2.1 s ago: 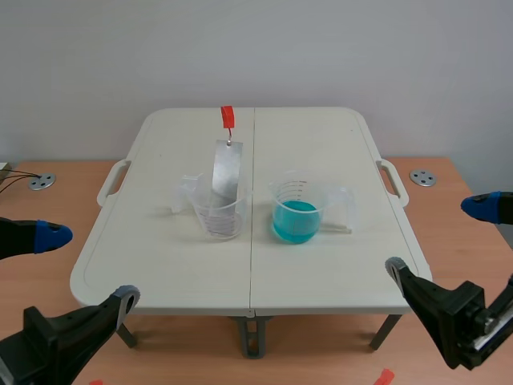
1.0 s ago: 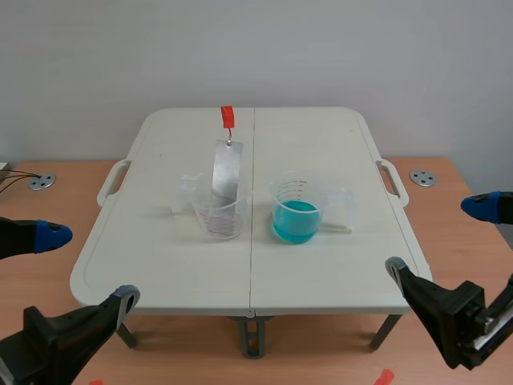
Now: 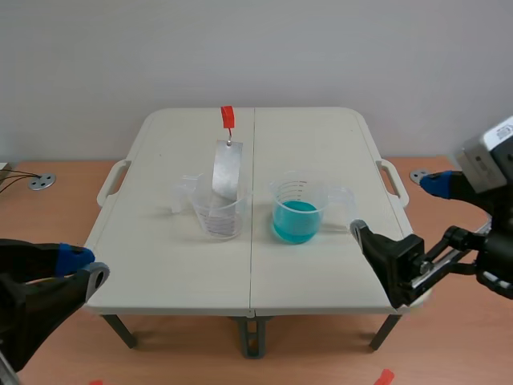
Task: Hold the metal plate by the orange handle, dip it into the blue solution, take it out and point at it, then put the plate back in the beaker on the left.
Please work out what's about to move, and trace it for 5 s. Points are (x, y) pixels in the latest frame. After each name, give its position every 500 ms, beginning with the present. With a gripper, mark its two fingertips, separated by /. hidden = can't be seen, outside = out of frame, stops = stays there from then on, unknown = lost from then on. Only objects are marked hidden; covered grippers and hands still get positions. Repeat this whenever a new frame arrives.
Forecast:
metal plate with orange handle: (226, 178) (226, 178) (226, 178) (226, 178) (226, 178) (226, 178) (226, 178) (224, 177) (220, 175) (216, 172) (213, 167)
robot's left gripper: (91, 263)/(98, 268) (79, 327)/(79, 327) outside outside outside outside stops
robot's right gripper: (361, 223)/(426, 185) (318, 185)/(377, 155) (274, 147)/(330, 122) (239, 133)/(291, 113) (214, 124)/(265, 110) (183, 119)/(235, 109) (188, 119)/(231, 111) (197, 117)/(224, 112) (205, 111)/(215, 109) (210, 109)/(212, 109) (197, 105)/(198, 105)

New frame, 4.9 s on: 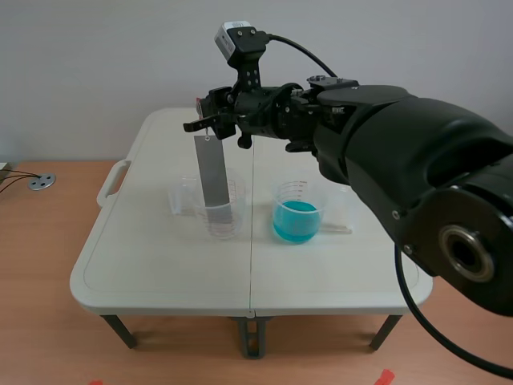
metal plate with orange handle: (212, 169) (216, 160) (203, 132) (220, 99) (253, 78) (305, 72) (314, 79) (314, 82) (314, 84) stops
robot's left gripper: outside outside outside outside outside (16, 185)/(16, 185) (160, 165)/(160, 165) (250, 172)/(250, 172) (263, 161)/(263, 161) (269, 156)/(269, 156) (269, 156)/(269, 156)
robot's right gripper: (201, 104)/(202, 103) (208, 99)/(209, 99) (201, 61)/(202, 60) (207, 6)/(209, 5) outside outside outside outside outside stops

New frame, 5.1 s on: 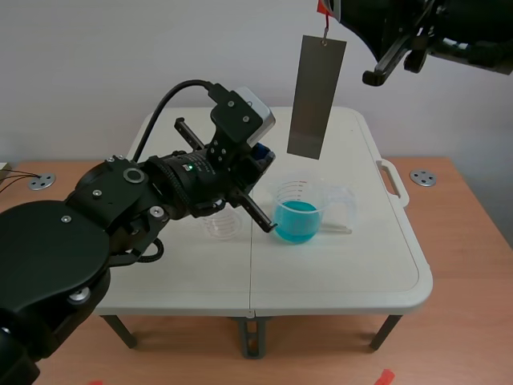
metal plate with orange handle: (314, 86) (314, 86) (315, 92) (316, 109) (313, 123) (308, 141) (305, 164) (298, 179) (296, 185) stops
robot's left gripper: (269, 155)/(269, 155) (139, 142)/(139, 142) outside outside outside outside outside outside stops
robot's right gripper: outside outside outside (330, 29)/(331, 28) (321, 55)/(322, 54) (313, 68)/(314, 67) (306, 101)/(307, 100) (295, 131)/(295, 130) (296, 136)/(297, 135) stops

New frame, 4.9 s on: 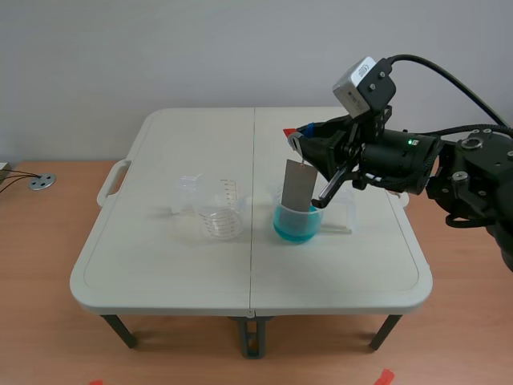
metal plate with orange handle: (298, 186) (298, 186) (298, 186) (300, 181) (311, 165) (311, 146) (311, 128) (306, 110) (310, 103) stops
robot's left gripper: outside outside outside outside outside outside outside outside outside (45, 199)/(45, 199) (187, 178)/(187, 178)
robot's right gripper: (296, 137)/(297, 136) (296, 137)/(297, 136) (296, 137)/(297, 136) (303, 128)/(304, 127) (315, 108)/(316, 107) (318, 85)/(319, 85) (320, 57)/(321, 56) (316, 27)/(317, 25) (321, 16)/(322, 15) stops

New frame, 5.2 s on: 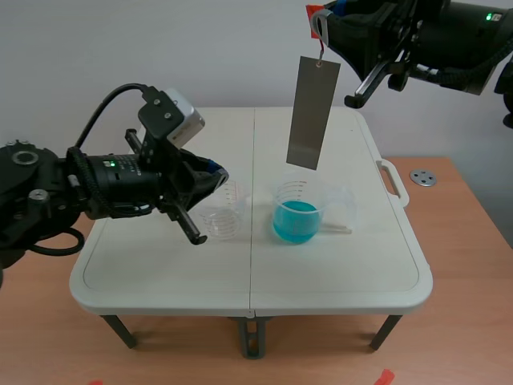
metal plate with orange handle: (312, 102) (313, 101) (313, 101) (313, 101) (313, 102) (307, 98) (282, 87) (240, 86) (208, 98) (192, 103) (200, 118)
robot's left gripper: (221, 175)/(221, 175) (247, 164)/(247, 164) (264, 160)/(264, 160) (280, 164)/(280, 164) (211, 145)/(211, 145) (19, 168)/(19, 168) outside outside outside outside outside
robot's right gripper: (321, 16)/(322, 15) (321, 16)/(322, 15) (321, 16)/(322, 15) (321, 16)/(322, 15) (321, 16)/(322, 15) (321, 16)/(322, 14) outside outside outside (178, 5)/(179, 4) (186, 21)/(187, 20)

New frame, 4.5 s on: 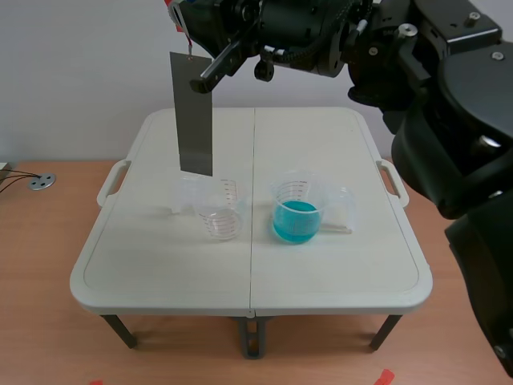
metal plate with orange handle: (192, 103) (200, 118) (208, 133) (215, 148) (209, 171) (212, 186) (209, 187) (220, 181) (227, 178) stops
robot's left gripper: outside outside outside outside outside outside outside outside outside outside outside/(43, 381)
robot's right gripper: (178, 5)/(179, 4) (186, 21)/(187, 20) (198, 52)/(199, 51) (207, 77)/(209, 76) (201, 110)/(202, 109) (203, 128)/(204, 127) (201, 133)/(208, 128) (208, 131)/(221, 122) (221, 121)/(275, 95) (254, 138)/(307, 115) (286, 143)/(341, 117)

